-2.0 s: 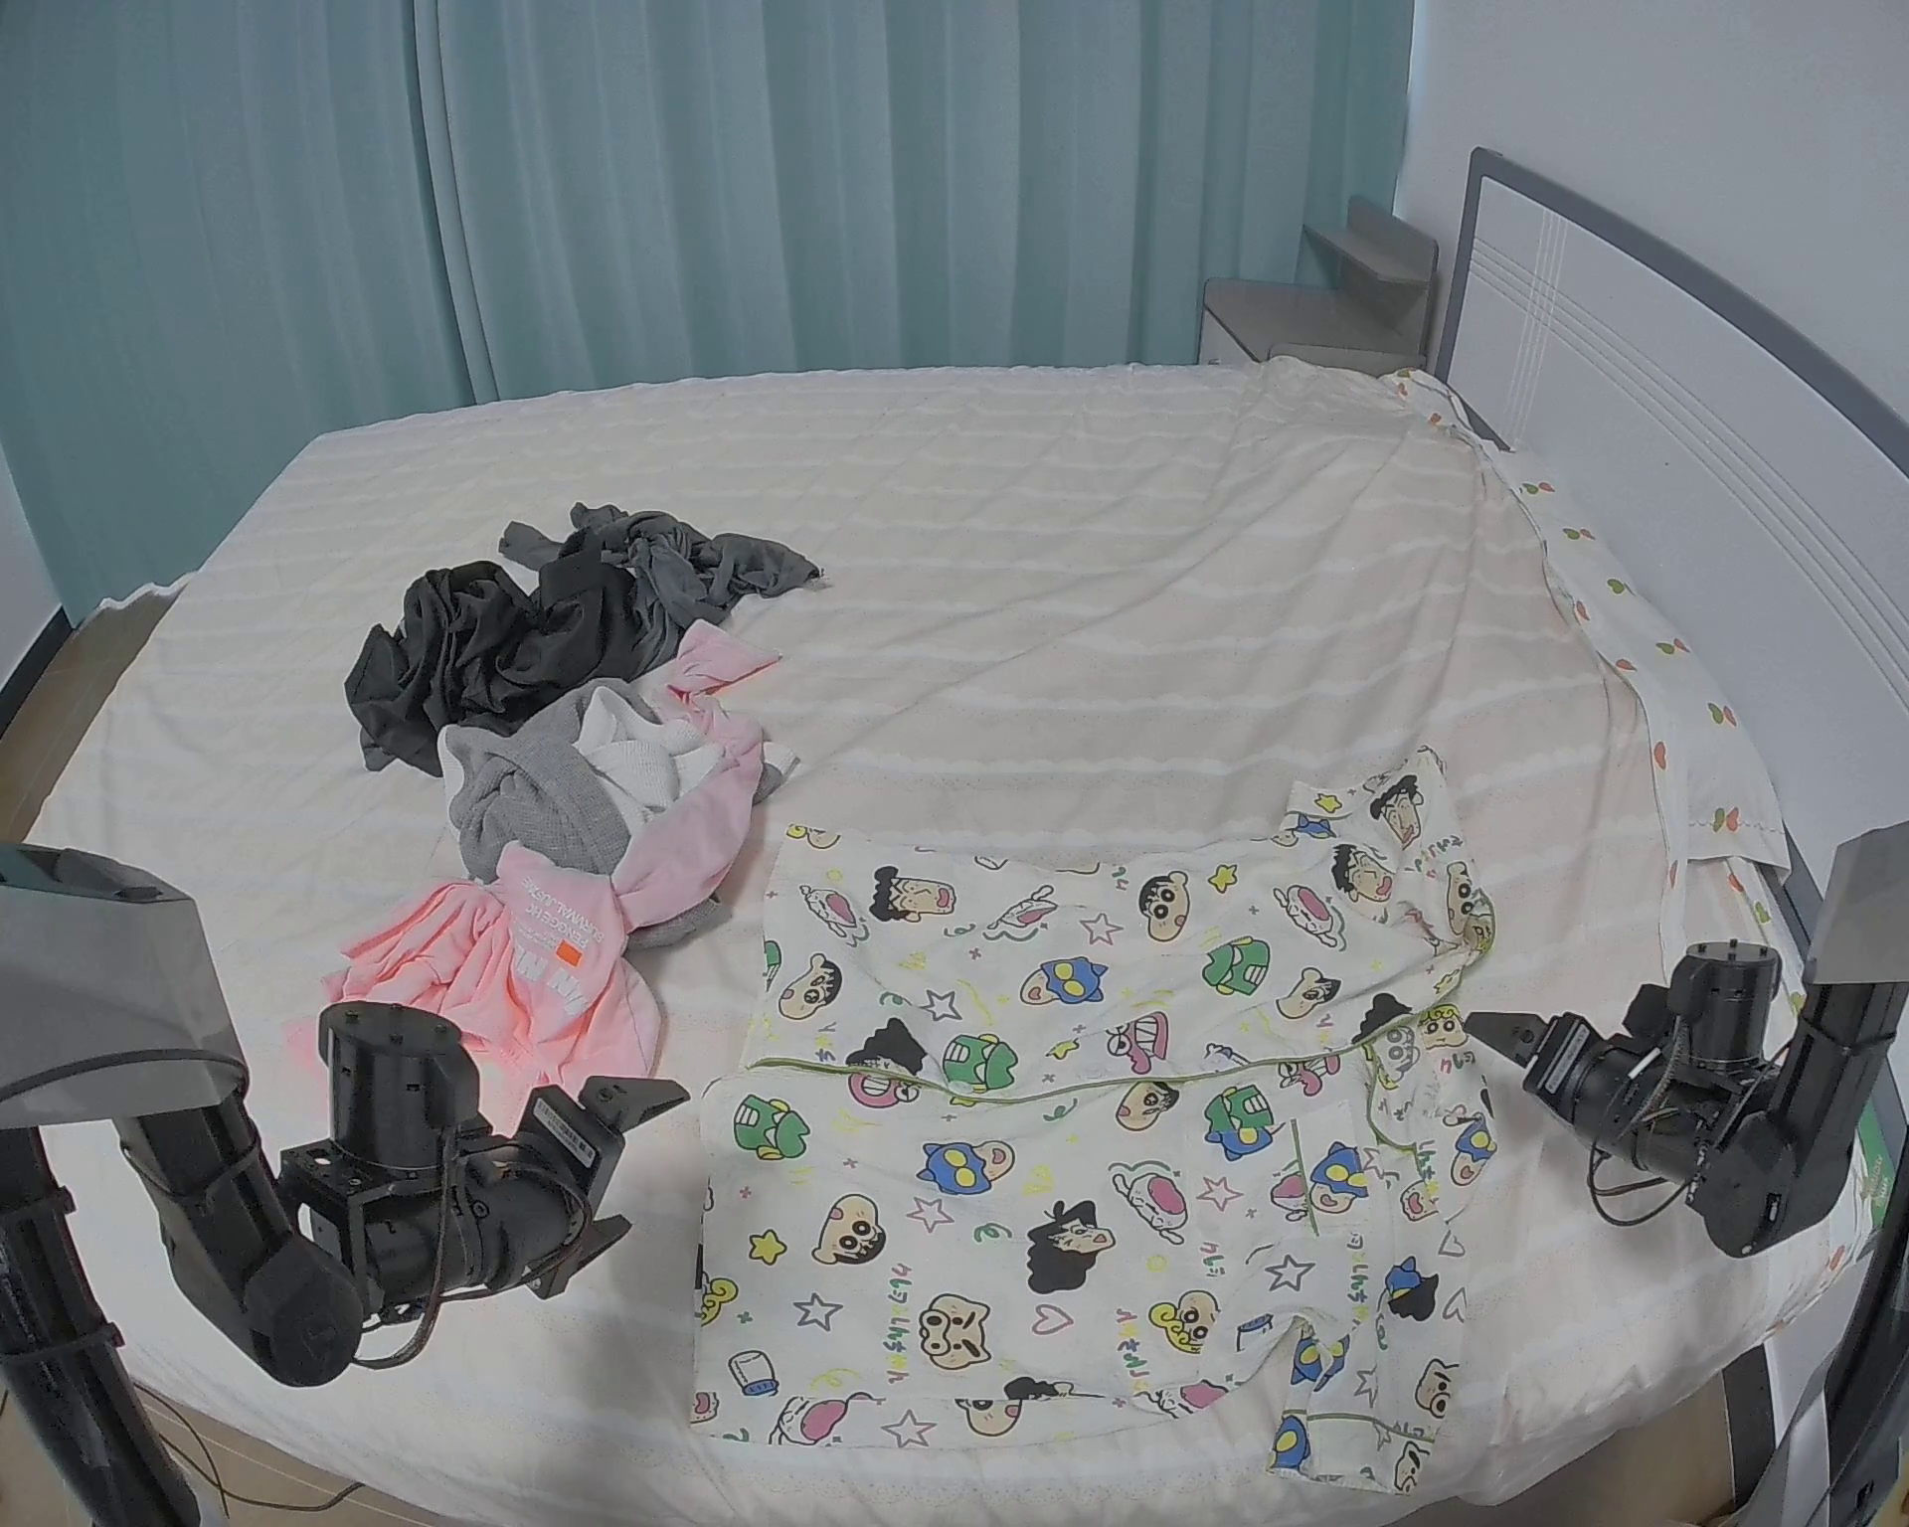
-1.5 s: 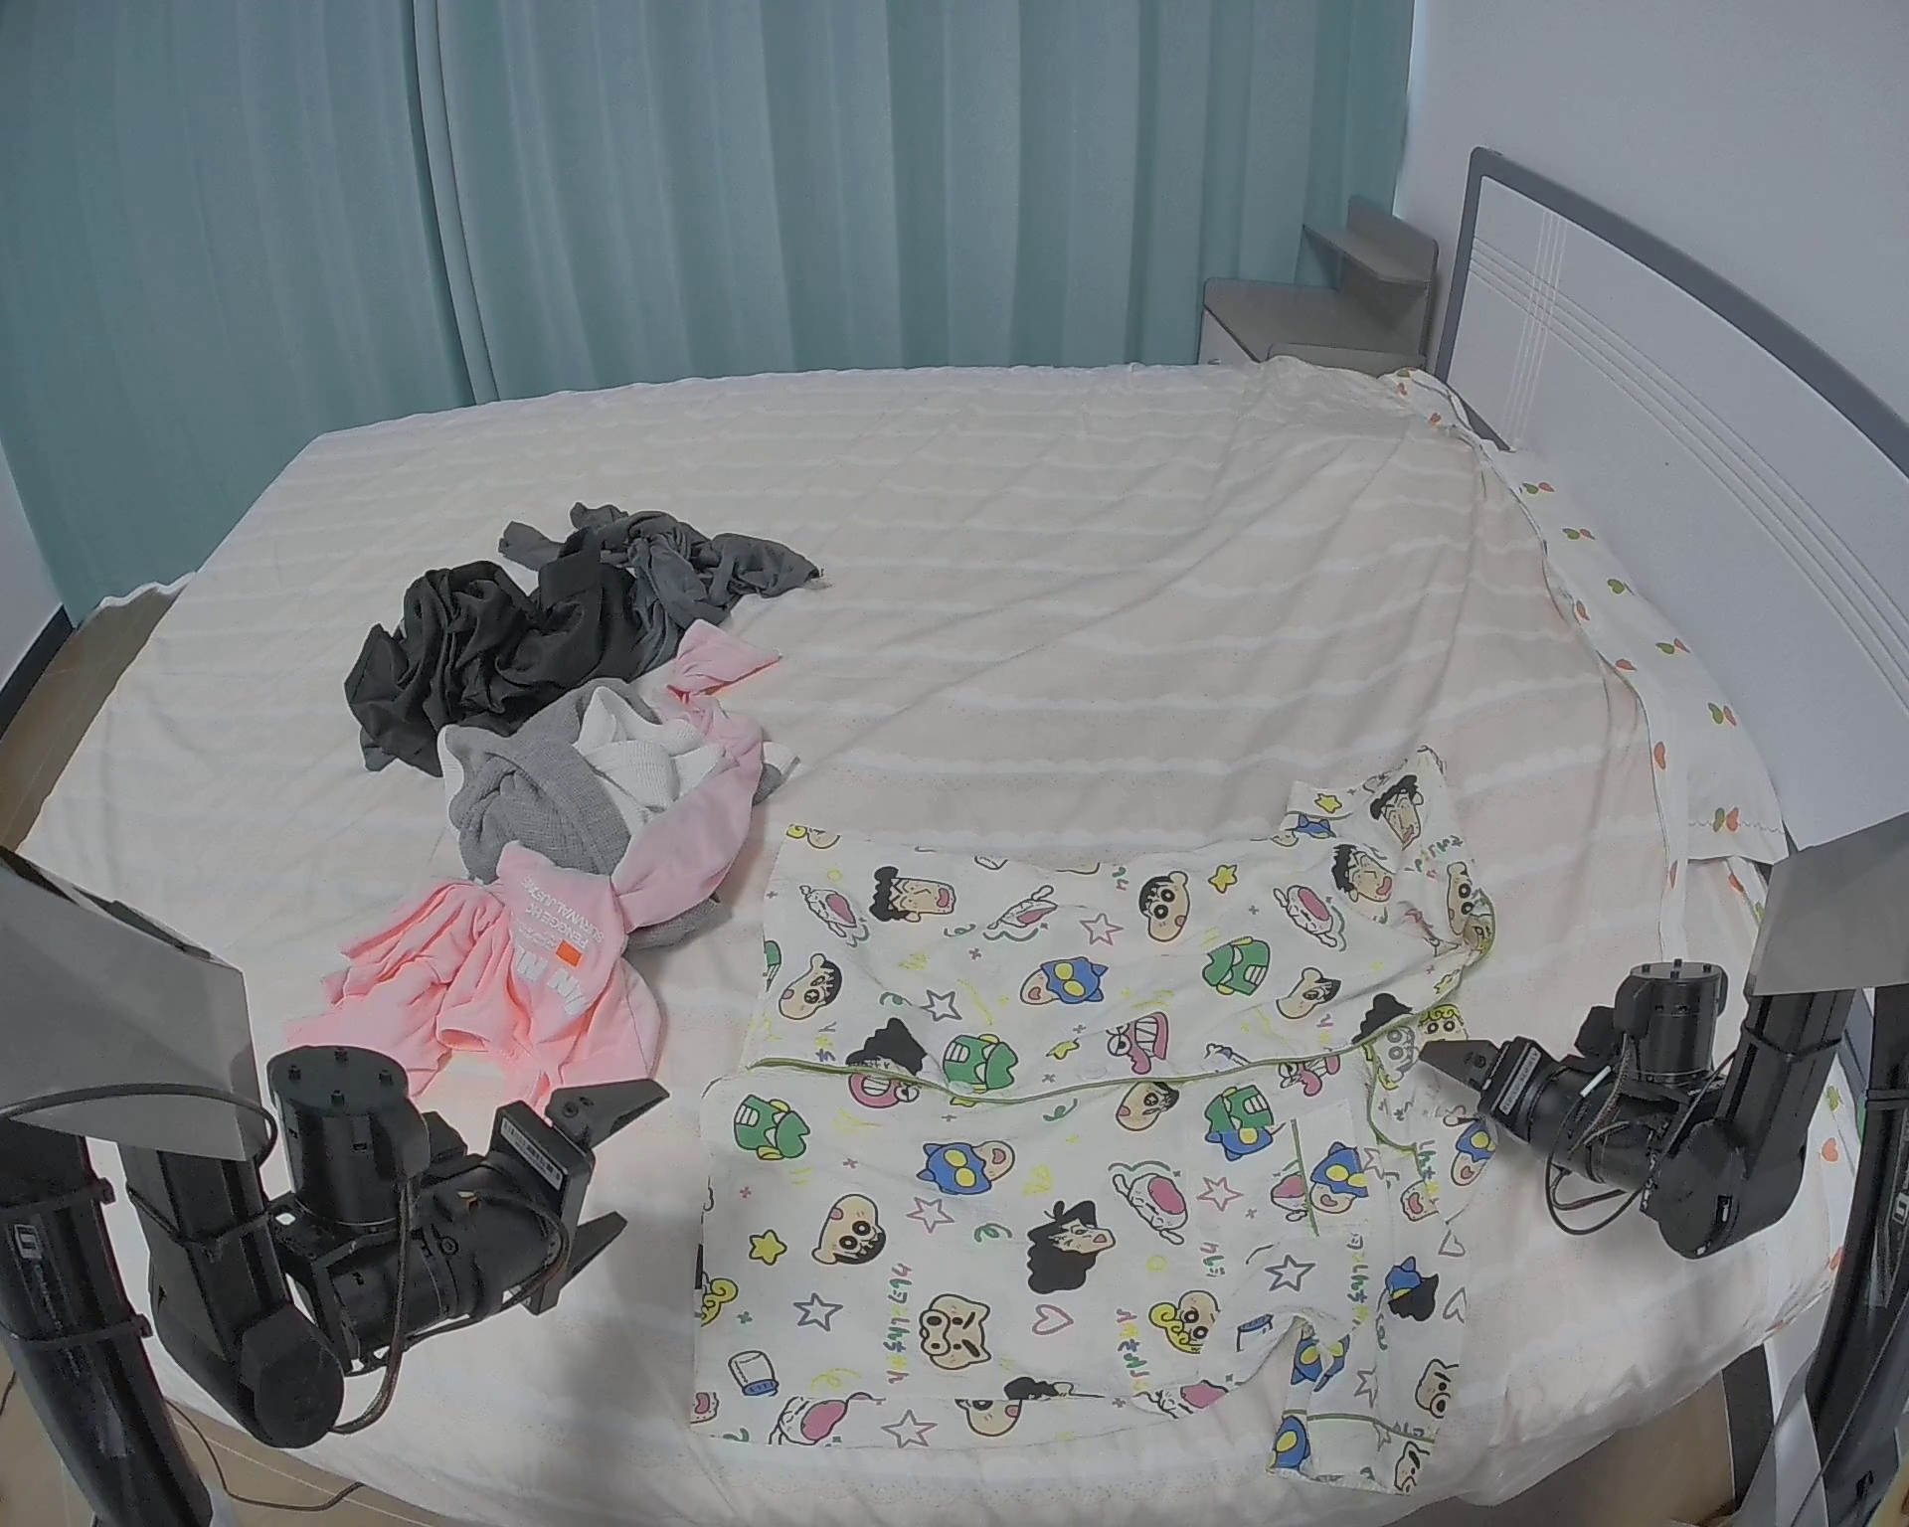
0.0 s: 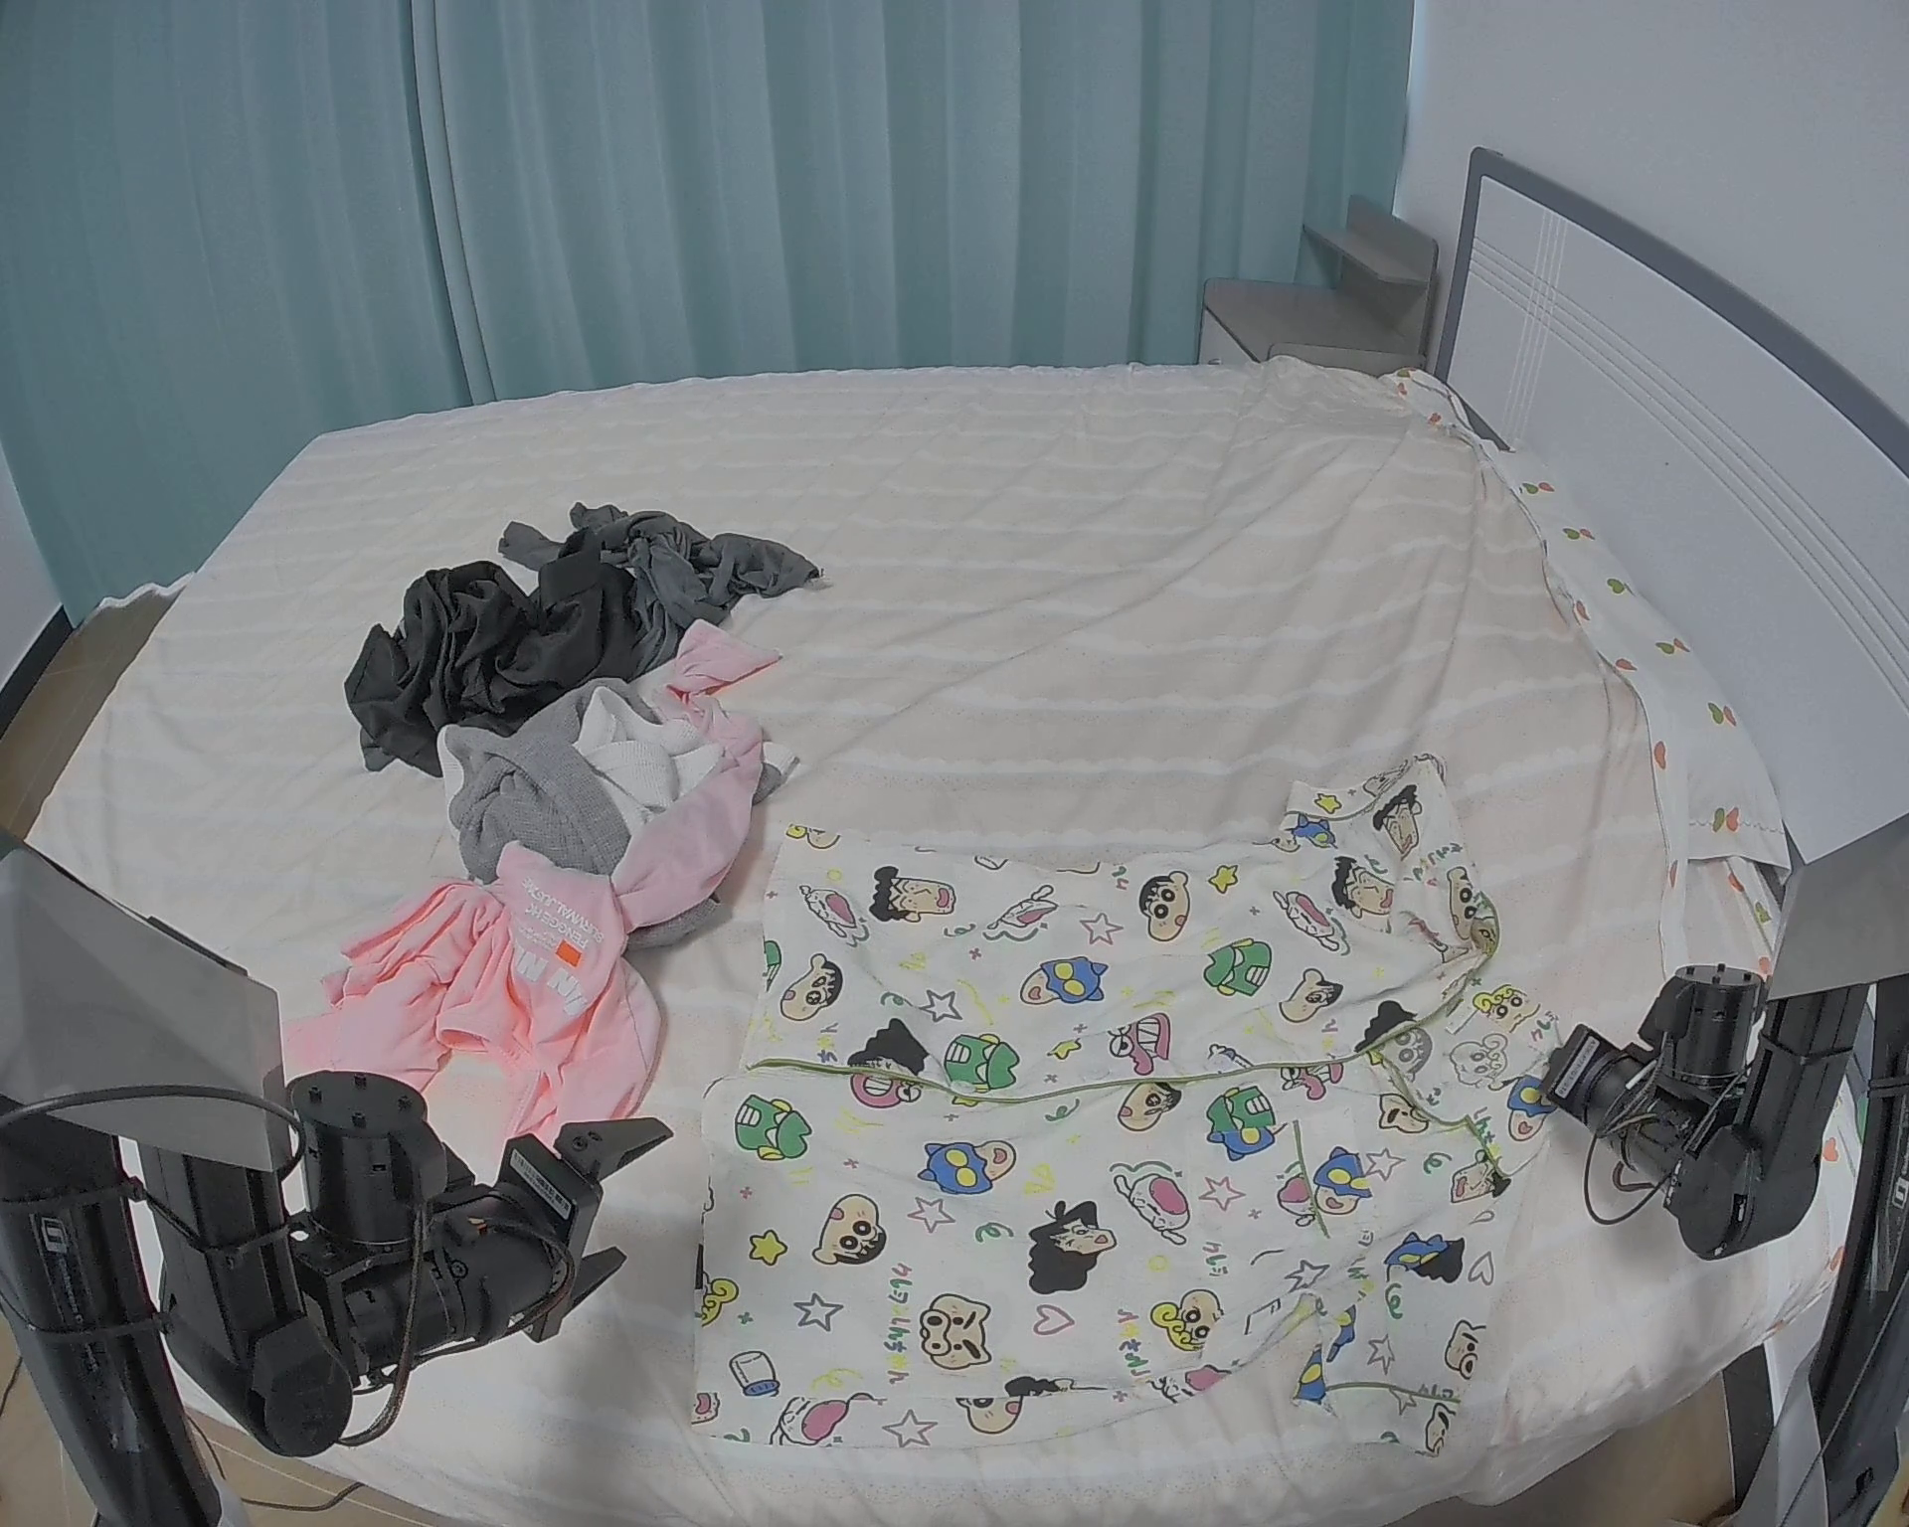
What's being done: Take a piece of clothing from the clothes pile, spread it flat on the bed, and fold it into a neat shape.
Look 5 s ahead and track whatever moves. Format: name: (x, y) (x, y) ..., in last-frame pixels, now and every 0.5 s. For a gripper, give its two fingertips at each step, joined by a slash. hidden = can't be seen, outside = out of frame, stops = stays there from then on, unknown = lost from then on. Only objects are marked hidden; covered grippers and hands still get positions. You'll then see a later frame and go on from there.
white cartoon-print pajama shirt: (1116, 1127) (1125, 1123) (1135, 1119) (1136, 1118) (1136, 1118) (1136, 1118) (1136, 1118) (1139, 1117) (1143, 1116) (1150, 1114) (1162, 1109)
robot's right gripper: (1565, 1041)/(1569, 1043) (1608, 1032)/(1612, 1034) (1612, 1039)/(1623, 1045) (1563, 939)/(1643, 987) (1521, 942)/(1595, 983) (1519, 961)/(1584, 1007) (1519, 964)/(1577, 1020) (1556, 995)/(1559, 998) (1608, 967)/(1610, 970) (1629, 1006)/(1632, 1009) (1653, 1027)/(1656, 1030)

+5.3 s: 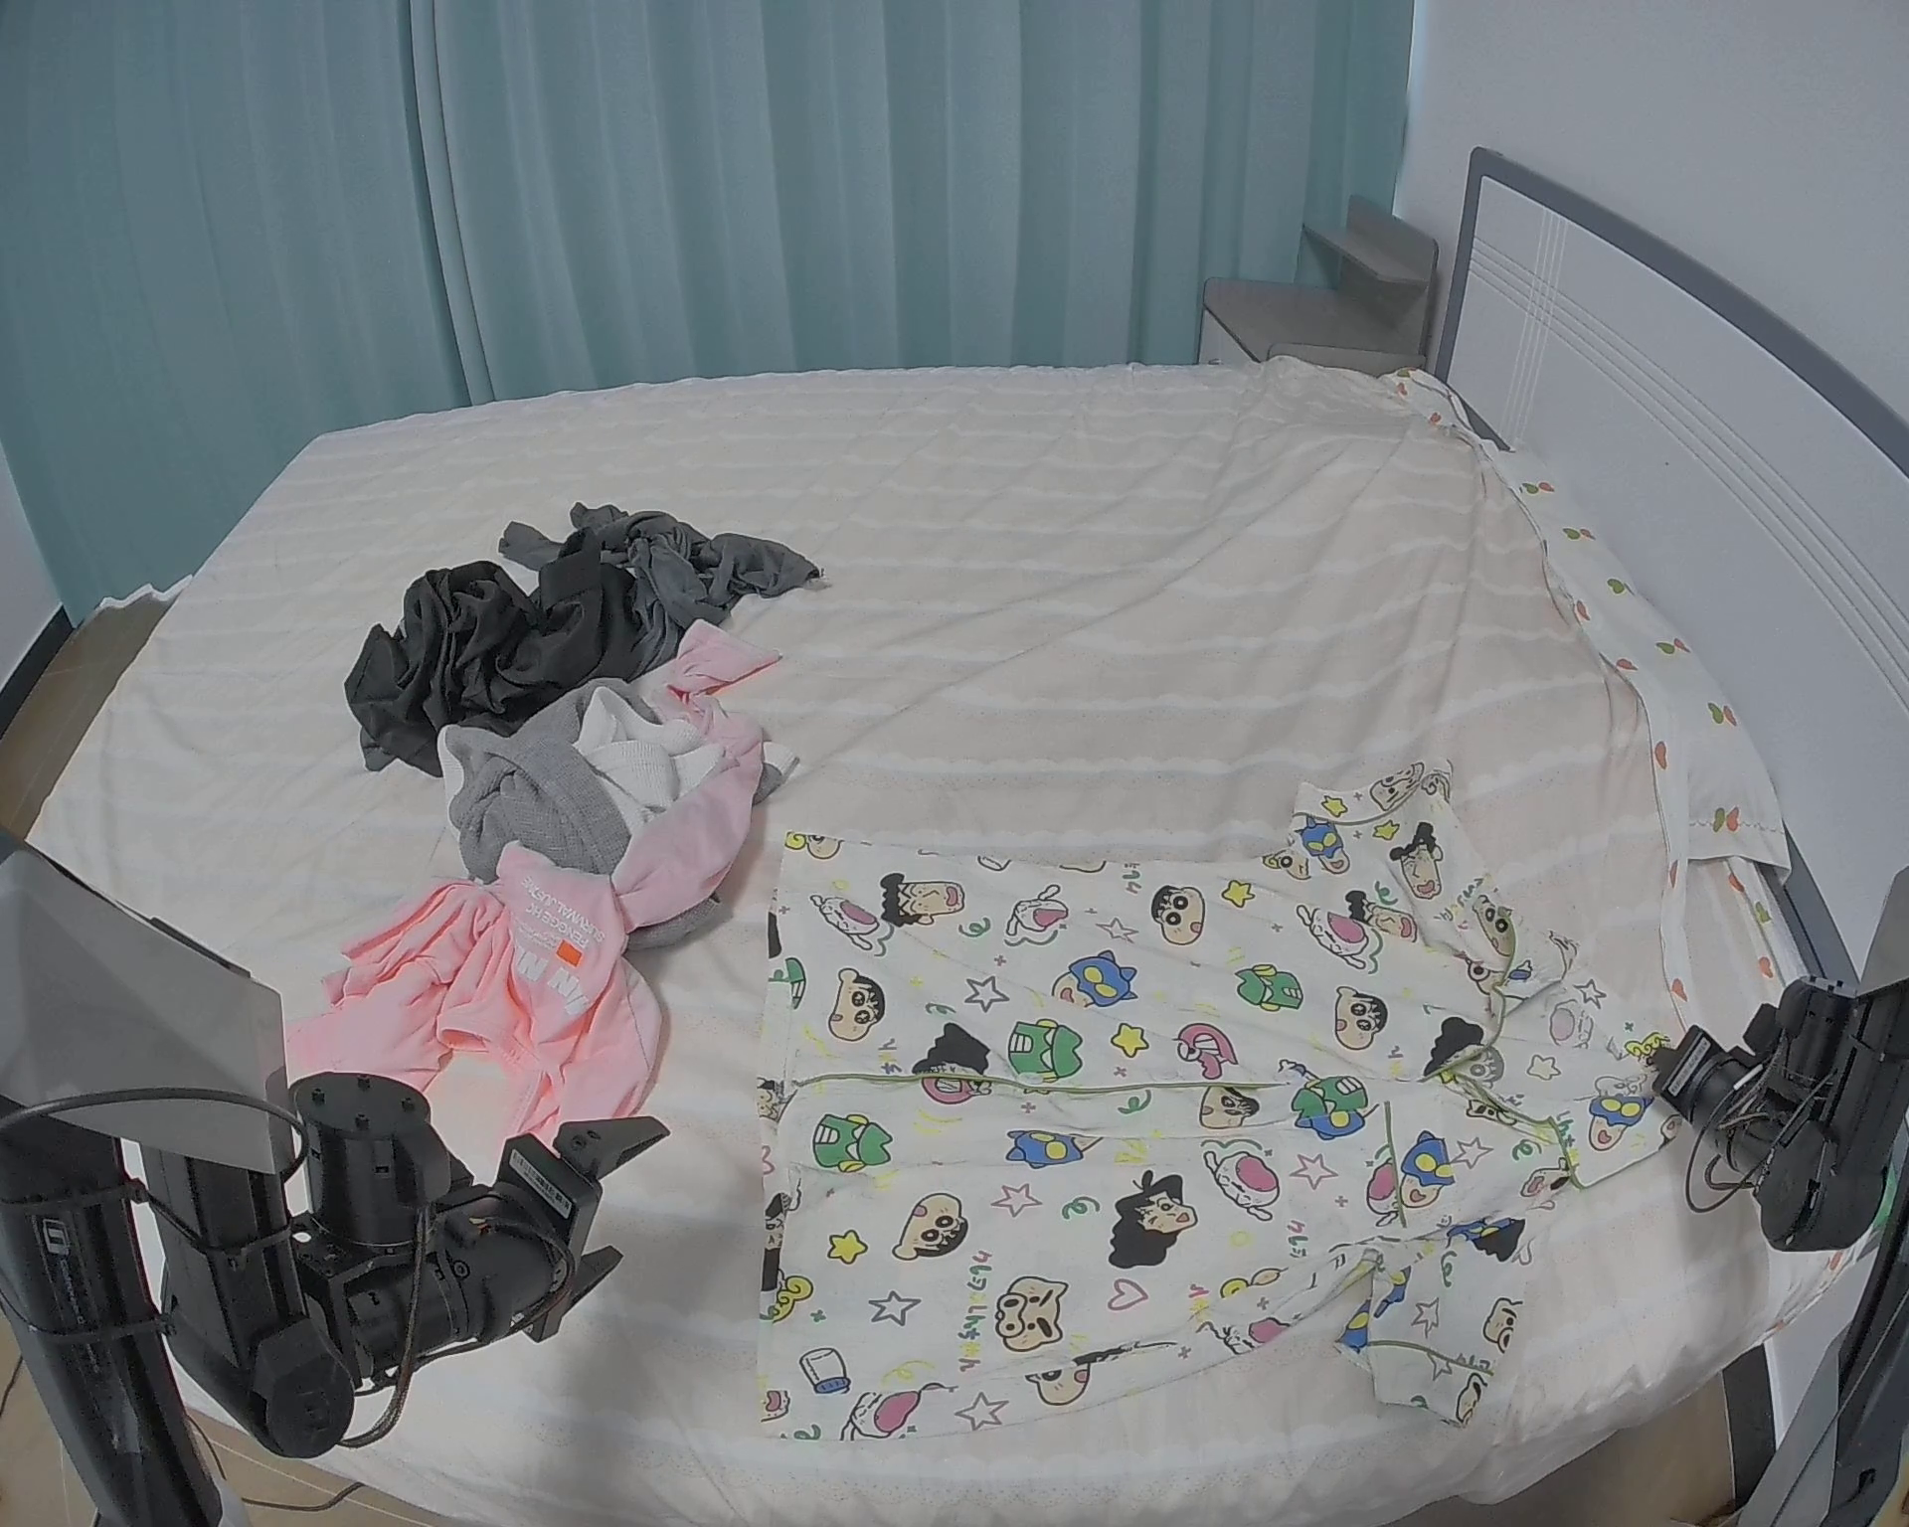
robot's left gripper: (614, 1249)/(654, 1129) (614, 1249)/(654, 1129) (614, 1249)/(654, 1129) (615, 1249)/(655, 1130) (615, 1249)/(656, 1130) (615, 1249)/(656, 1130) (615, 1249)/(656, 1130) (615, 1249)/(656, 1130) (622, 1253)/(665, 1134) (685, 1300)/(756, 1197) (727, 1379)/(825, 1299)
robot's right gripper: (1665, 1043)/(1669, 1046) (1635, 1001)/(1693, 1056) (1553, 948)/(1604, 999) (1525, 896)/(1562, 969) (1537, 911)/(1542, 921) (1553, 850)/(1555, 854) (1557, 816)/(1560, 820) (1566, 786)/(1568, 790) (1558, 774)/(1603, 859) (1590, 816)/(1637, 910) (1604, 952)/(1649, 1047)

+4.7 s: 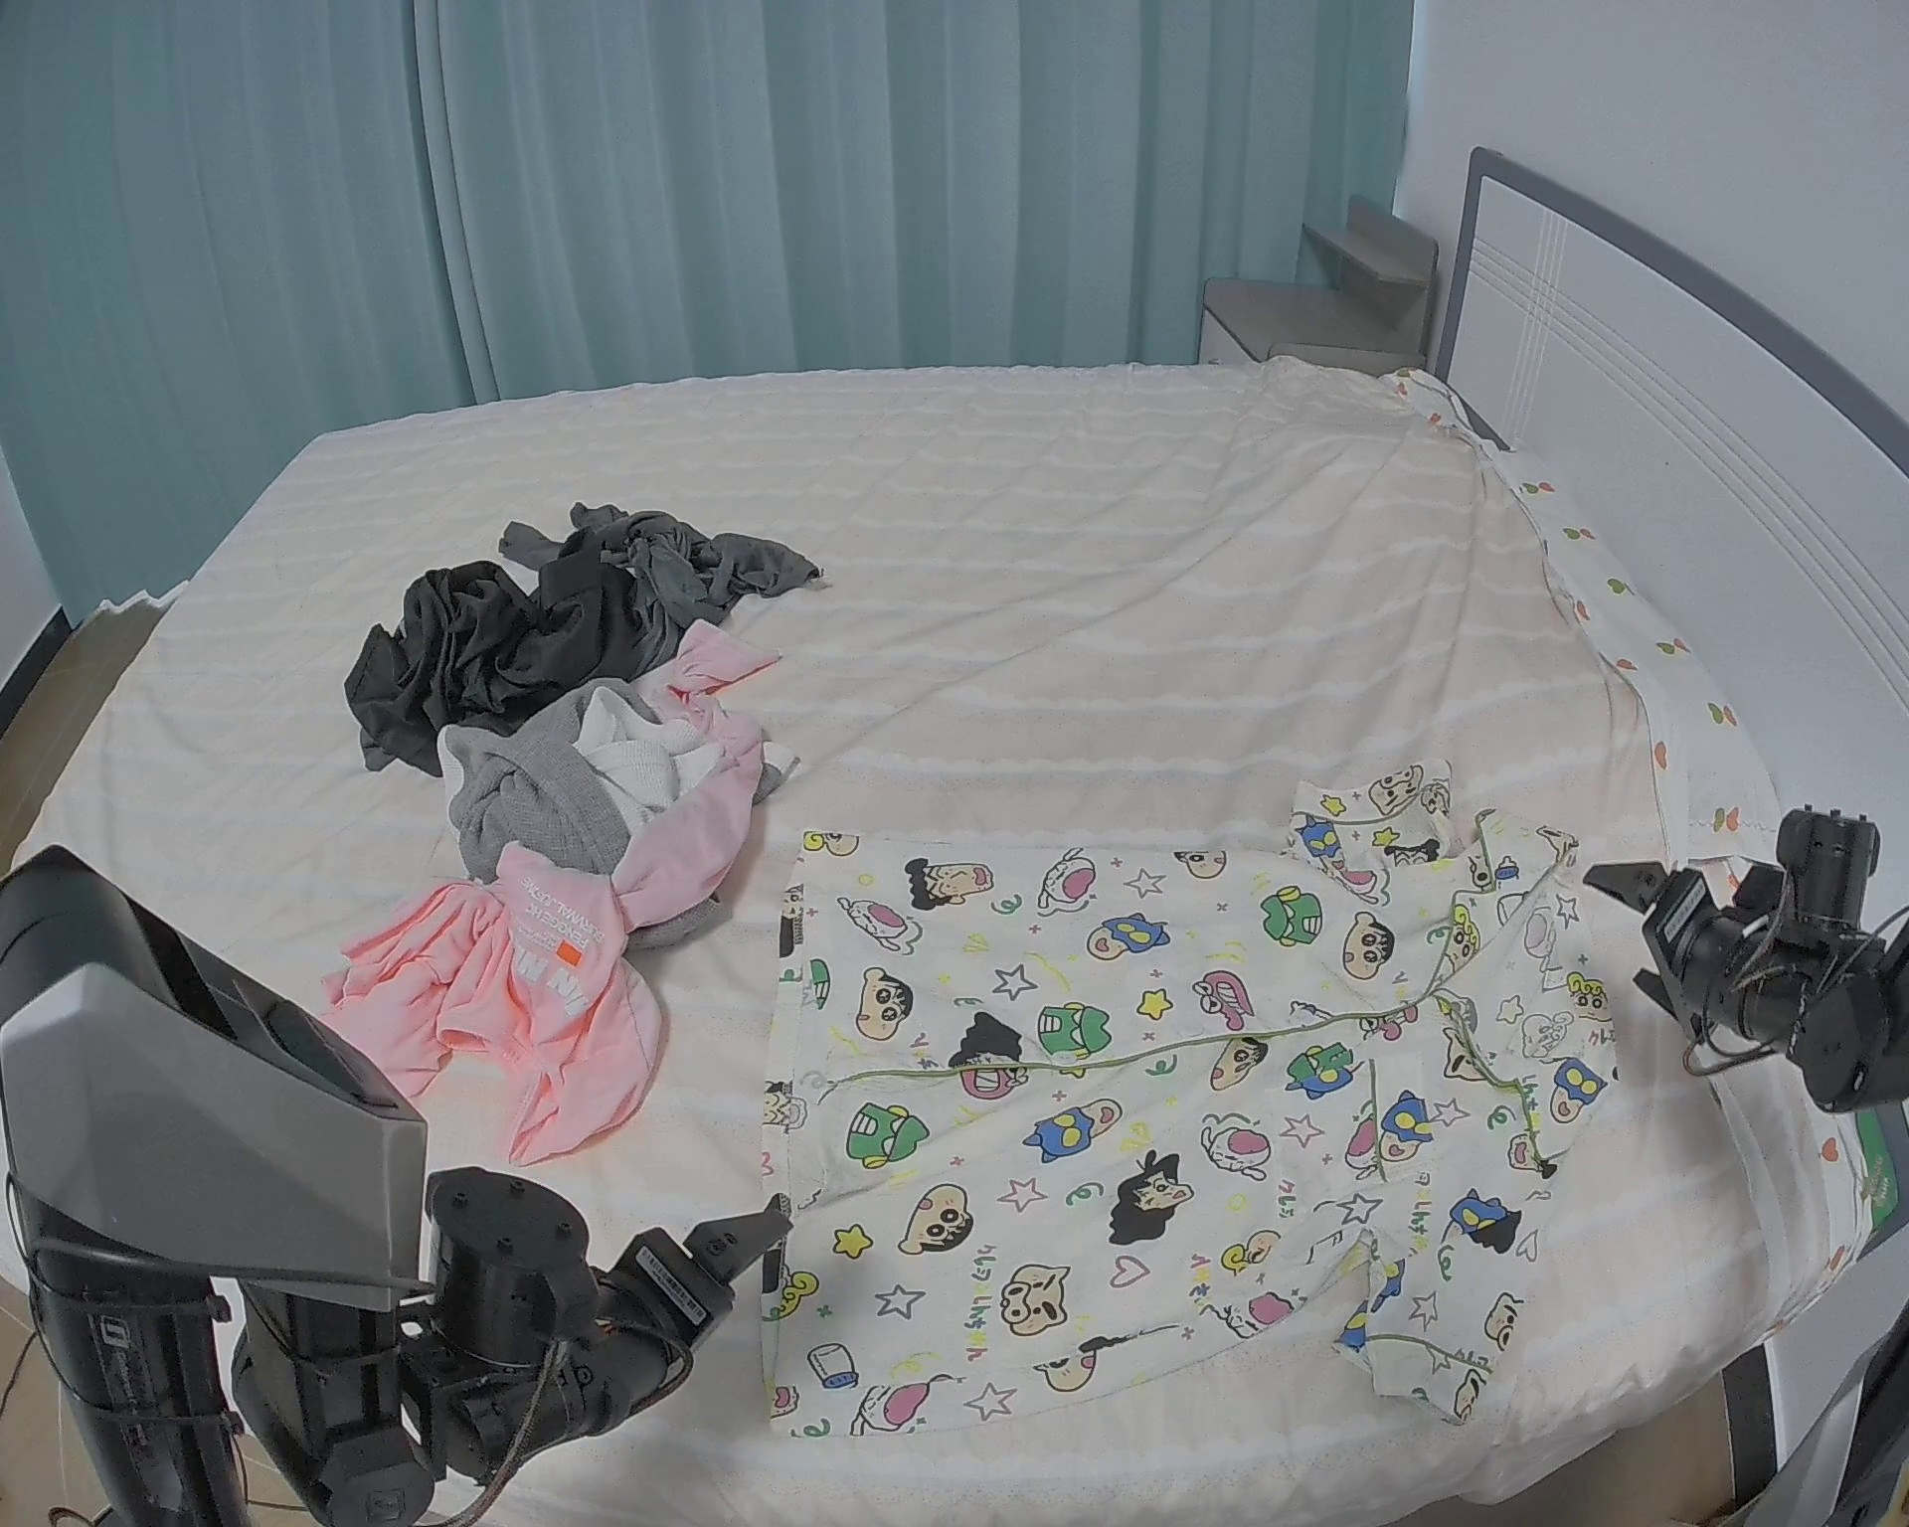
white cartoon-print pajama shirt: (1175, 1089) (1175, 1089) (1175, 1089) (1172, 1086) (1062, 1091) (1029, 1080) (1029, 1014) (1029, 987) (1029, 987) (1029, 987) (1035, 972)
robot's left gripper: (705, 1328)/(786, 1232) (724, 1384)/(826, 1308) (702, 1330)/(795, 1243) (705, 1320)/(799, 1234) (695, 1321)/(795, 1240) (698, 1324)/(799, 1245) (696, 1345)/(798, 1268) (666, 1324)/(758, 1241) (639, 1282)/(730, 1199) (677, 1249)/(682, 1245) (620, 1217)/(624, 1213)
robot's right gripper: (1595, 881)/(1642, 978) (1594, 957)/(1639, 1047) (1570, 995)/(1622, 1070) (1561, 1006)/(1614, 1080) (1551, 1017)/(1606, 1089) (1528, 1038)/(1585, 1107) (1507, 1064)/(1570, 1128) (1499, 1071)/(1563, 1133) (1490, 1075)/(1554, 1136) (1477, 1096)/(1543, 1156) (1372, 1181)/(1453, 1224)

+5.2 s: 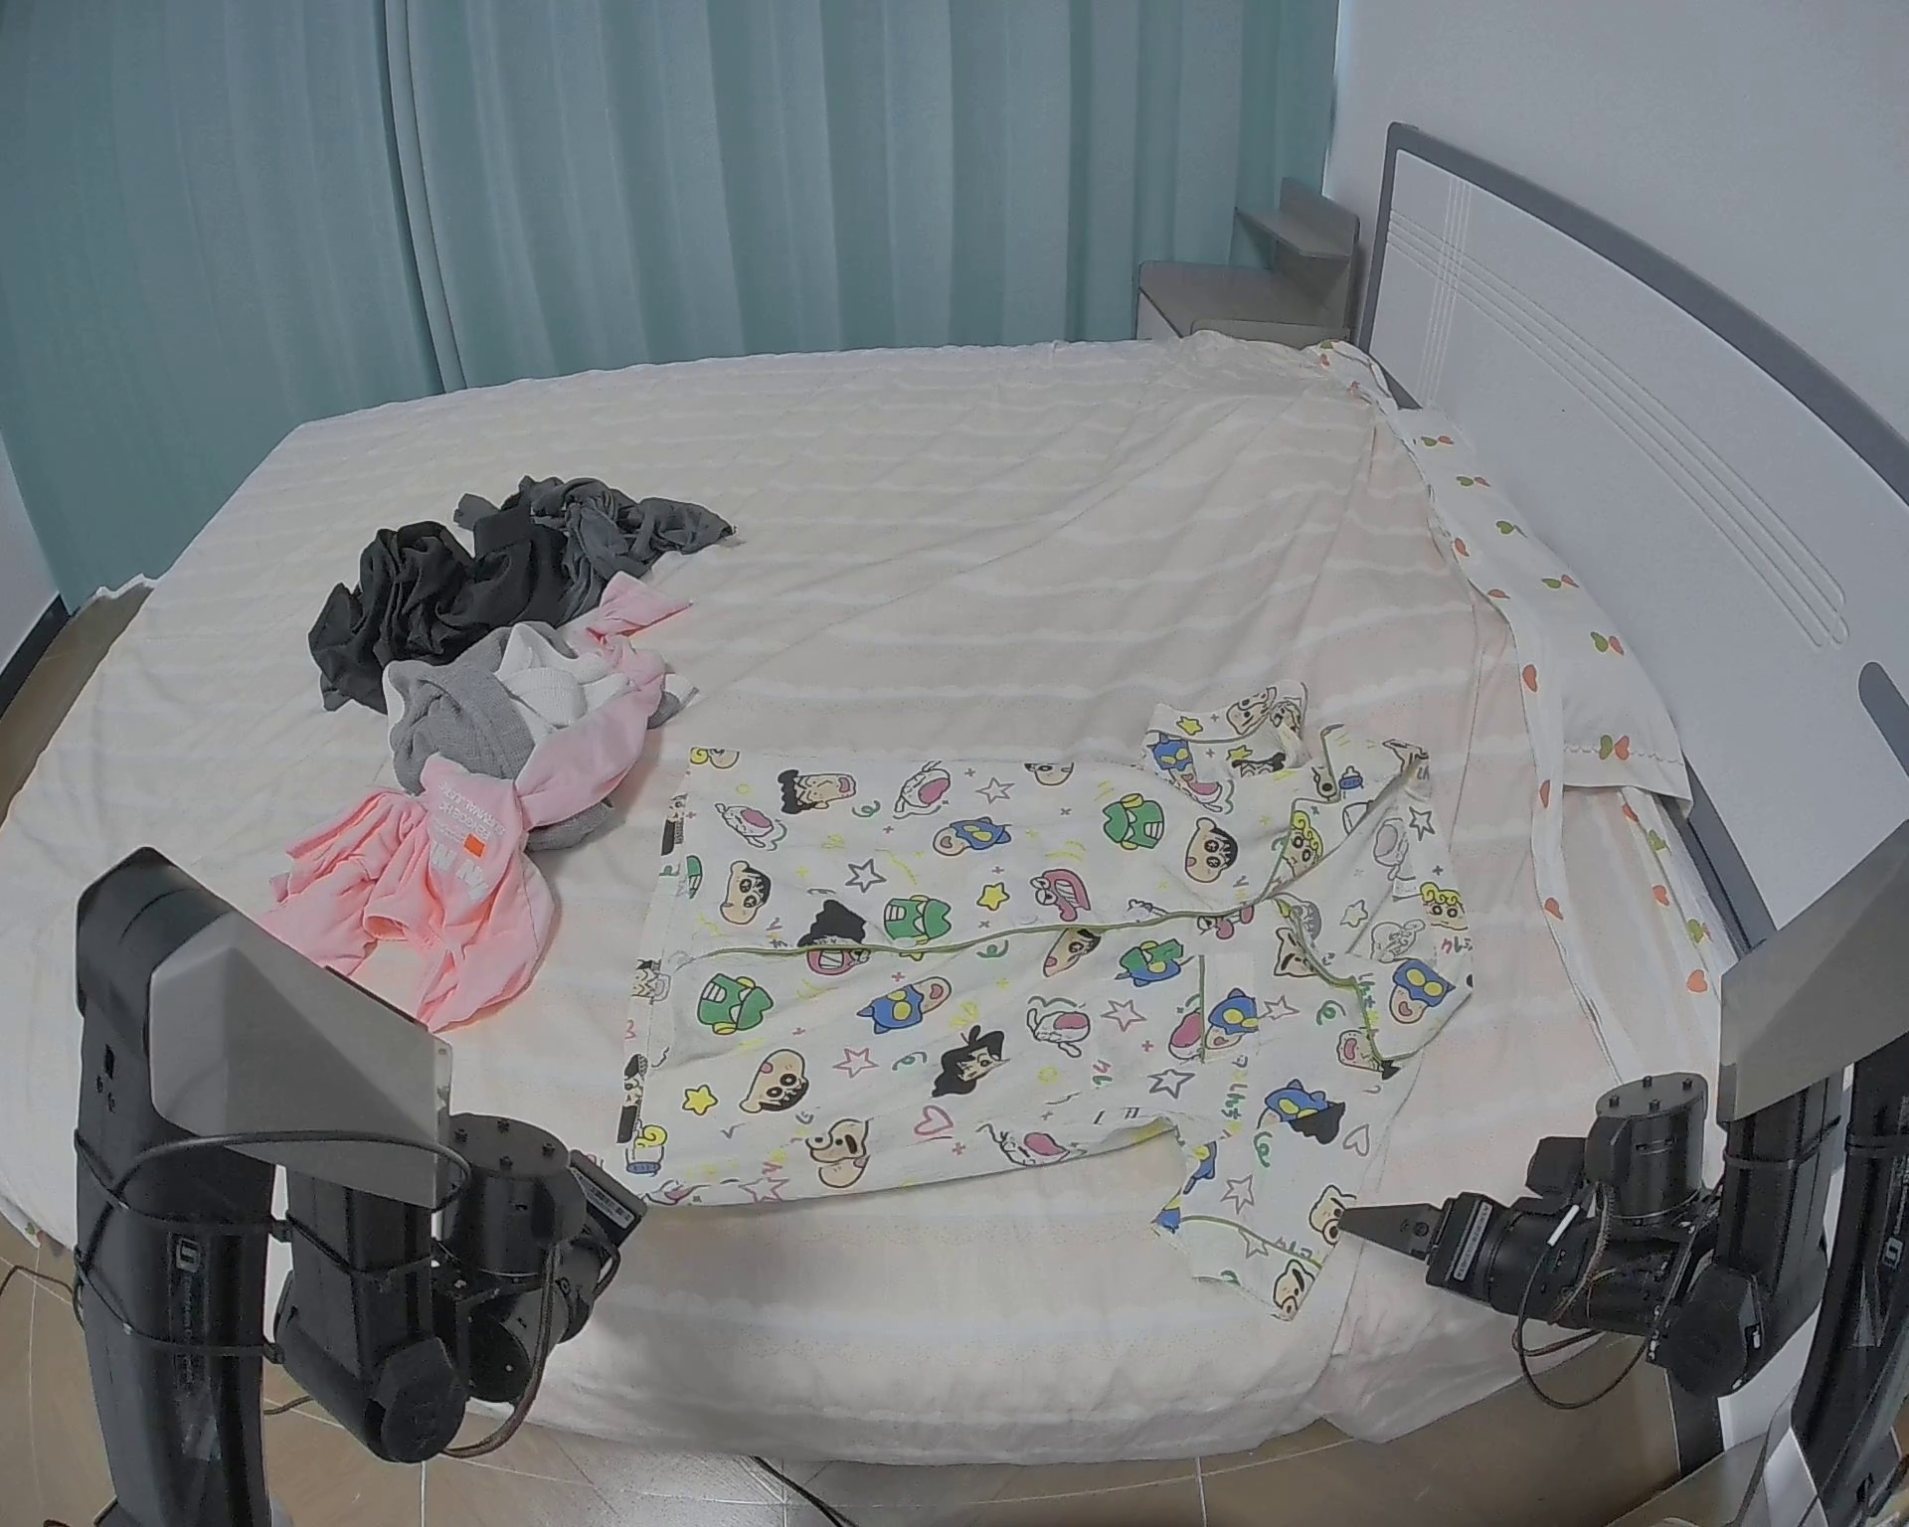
robot's left gripper: (586, 1179)/(589, 1175) (561, 1133)/(564, 1129) (565, 1132)/(568, 1127) (566, 1135)/(569, 1130) stops
robot's right gripper: (1339, 1213)/(1426, 1250) (1274, 1201)/(1363, 1233) (1227, 1204)/(1319, 1231) (1260, 1212)/(1357, 1239) (1217, 1262)/(1322, 1277) (1224, 1212)/(1320, 1246) (1245, 1186)/(1290, 1213) (1321, 1180)/(1325, 1183) (1330, 1201)/(1335, 1205) (1249, 1190)/(1330, 1242) (1210, 1168)/(1277, 1207)

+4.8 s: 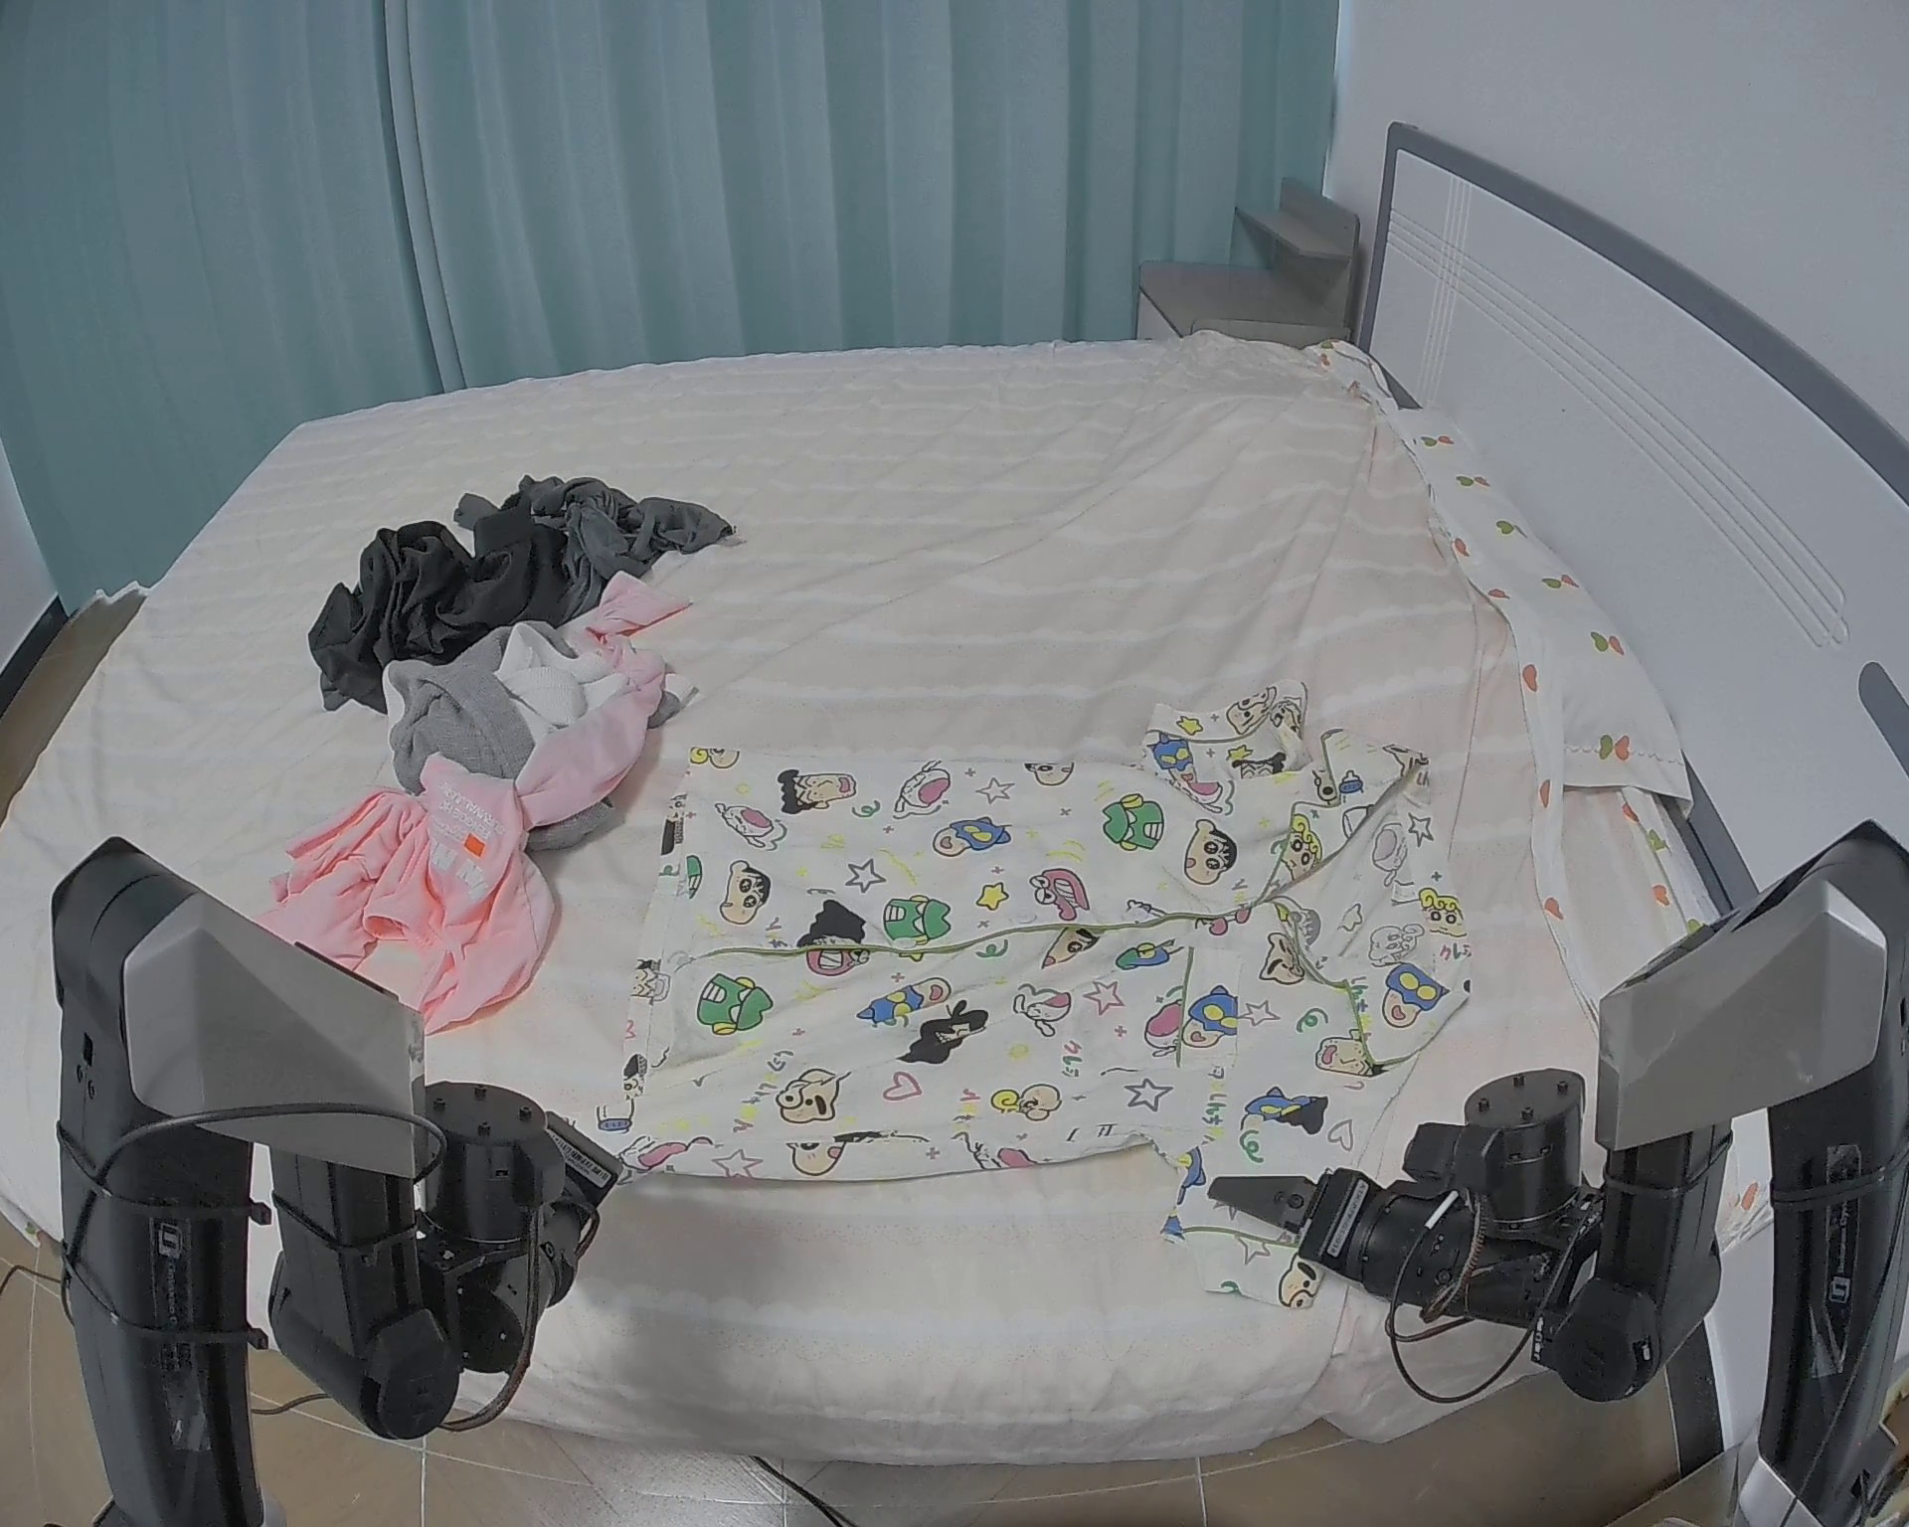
white cartoon-print pajama shirt: (1044, 963) (1044, 963) (1044, 972) (1044, 1002) (1041, 1020) (1038, 1038) (1038, 1043) (1045, 1032) (1056, 1001) (1056, 976) (1056, 963)
robot's left gripper: (568, 1148)/(571, 1143) (569, 1150)/(572, 1146) (581, 1158)/(585, 1154) (570, 1200)/(574, 1196) (563, 1222)/(567, 1218) (575, 1265)/(579, 1261) (594, 1283)/(599, 1279) (621, 1181)/(625, 1177) (638, 1074)/(642, 1070) (655, 951)/(659, 946) (673, 926)/(677, 922)
robot's right gripper: (1213, 1169)/(1294, 1219) (1246, 1194)/(1250, 1196) (1279, 1228)/(1283, 1231) (1298, 1273)/(1302, 1275) (1306, 1313)/(1310, 1315) (1329, 1347)/(1333, 1349) (1333, 1370)/(1337, 1371) (1365, 1201)/(1368, 1203) (1381, 1052)/(1384, 1056) (1384, 986)/(1386, 989) (1378, 941)/(1380, 944)

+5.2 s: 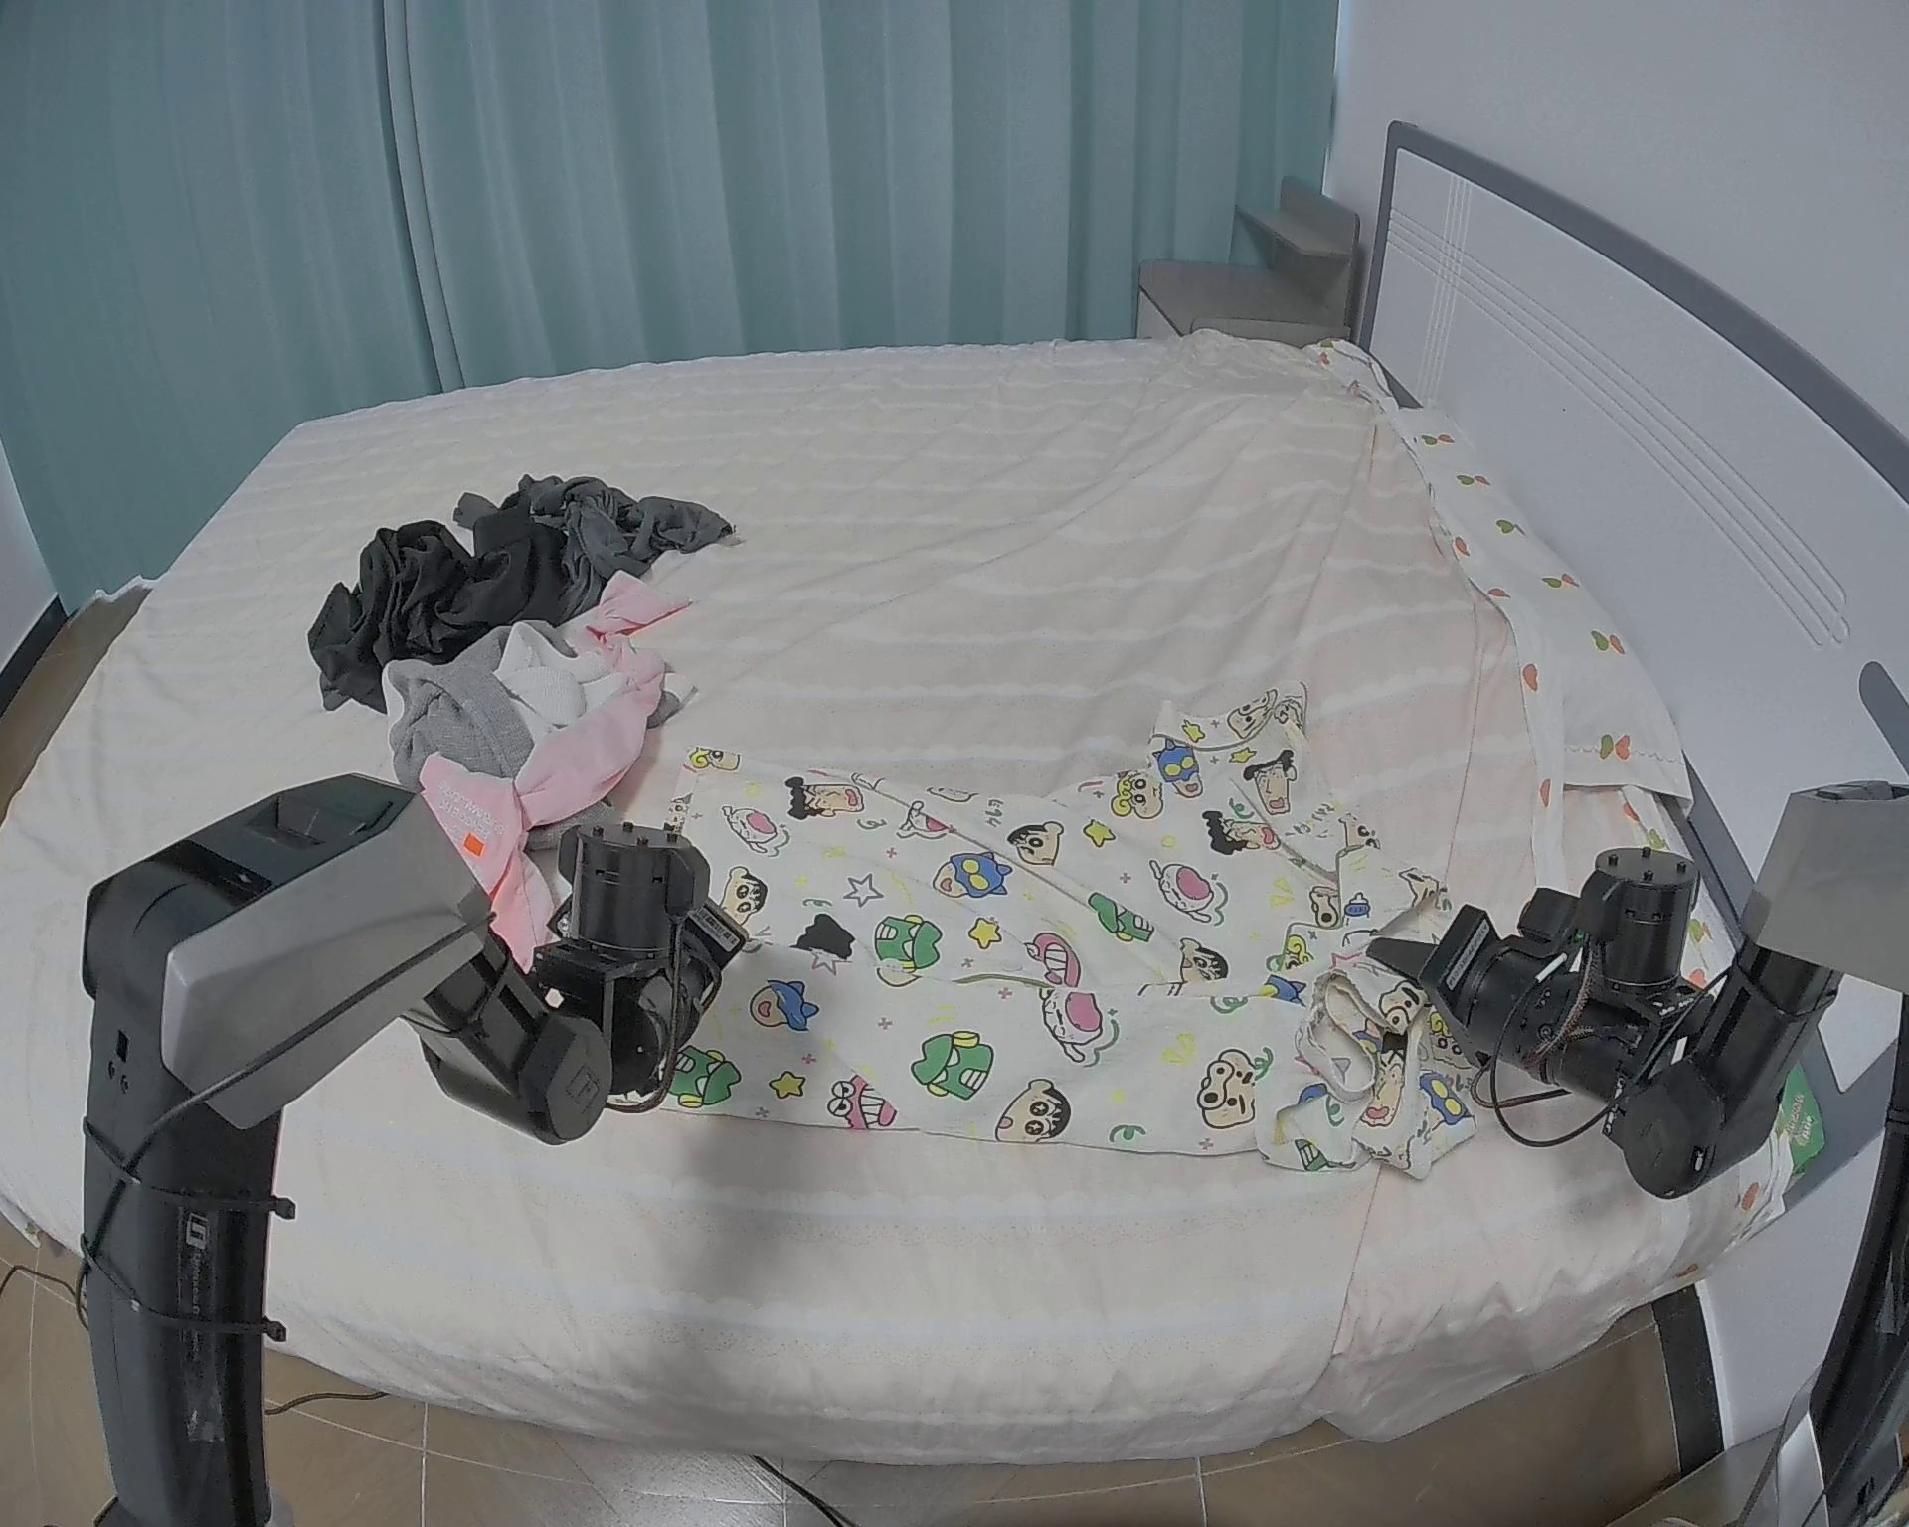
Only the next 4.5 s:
robot's left gripper: (685, 939)/(689, 935) (680, 970)/(720, 921) (609, 952)/(680, 851) (610, 1103)/(672, 987) (662, 1117)/(699, 986) (668, 1181)/(721, 1062) (669, 1186)/(722, 1067) stops
robot's right gripper: (1372, 933)/(1375, 936) (1365, 901)/(1392, 941) (1435, 854)/(1480, 937) (1431, 910)/(1482, 995) (1374, 943)/(1435, 1028) (1346, 969)/(1410, 1048) (1368, 982)/(1371, 985) (1325, 888)/(1329, 891) (1299, 850)/(1317, 858) (1344, 869)/(1436, 917)

